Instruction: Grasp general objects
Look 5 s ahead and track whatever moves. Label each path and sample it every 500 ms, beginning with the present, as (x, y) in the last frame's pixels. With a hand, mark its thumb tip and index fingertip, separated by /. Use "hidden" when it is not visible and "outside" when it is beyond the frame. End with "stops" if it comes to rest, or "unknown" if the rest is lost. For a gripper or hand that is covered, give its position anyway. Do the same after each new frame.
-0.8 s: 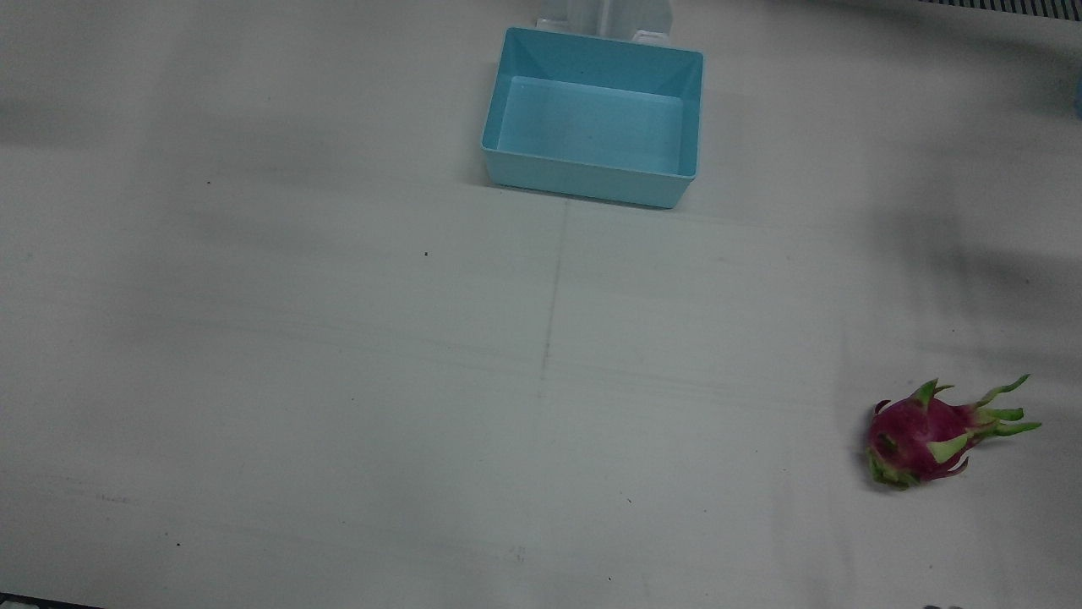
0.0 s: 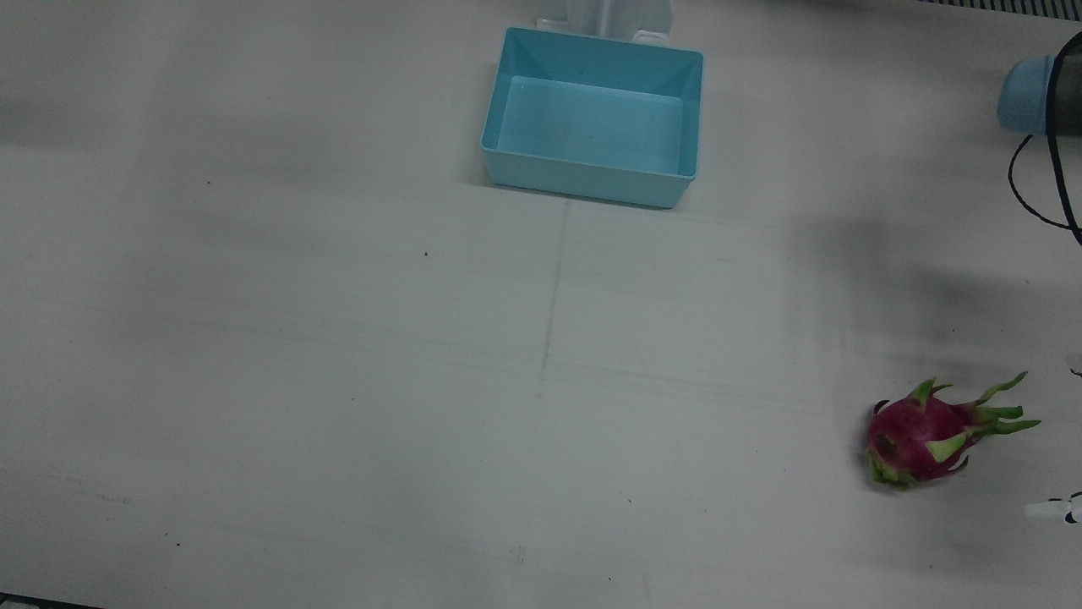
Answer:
pink dragon fruit: (930, 435) (930, 435) (930, 435) (930, 435) (930, 435) (930, 435) (926, 433) (922, 430) (923, 430) (878, 403) (829, 373)
five-fingered robot hand: (1070, 359)/(1026, 509) (1021, 359)/(961, 499) (971, 359)/(896, 490) (958, 356)/(883, 484) (948, 354)/(875, 479) (950, 361)/(879, 481) (941, 363)/(871, 481) (924, 362)/(856, 476) (920, 373)/(865, 461) (875, 350)/(817, 420) (828, 325)/(765, 376)

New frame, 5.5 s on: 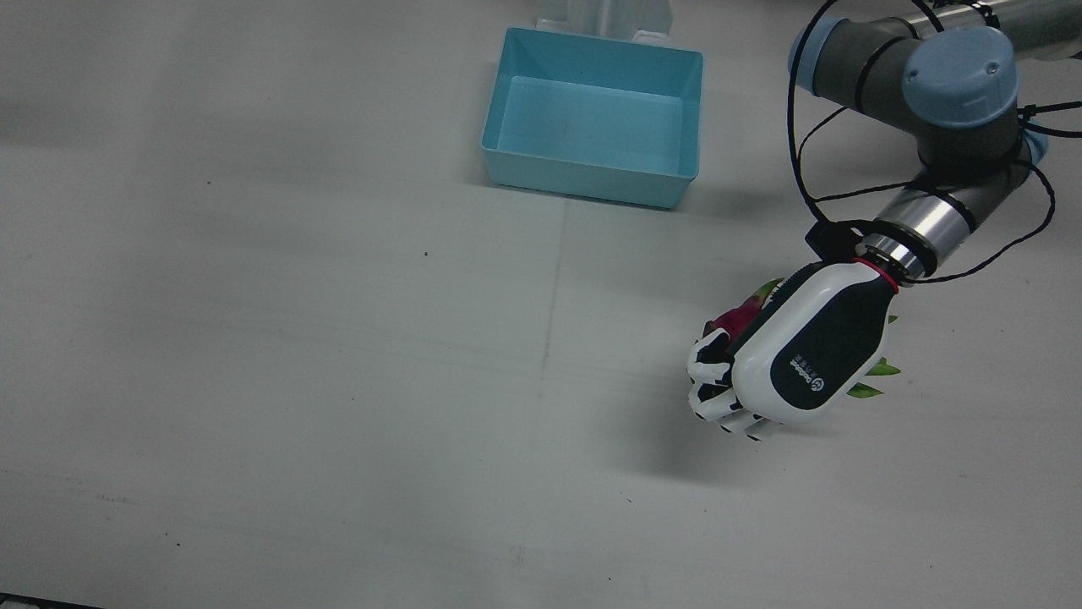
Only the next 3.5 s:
pink dragon fruit: (776, 342) (719, 247) (662, 152) (617, 80) (611, 83) (604, 86) (603, 97) (602, 108)
five-fingered robot hand: (776, 298)/(708, 328) (713, 201)/(647, 225) (650, 104)/(586, 122) (601, 27)/(539, 40) (599, 22)/(537, 32) (597, 16)/(536, 24) (688, 120)/(599, 176) (779, 225)/(663, 328)

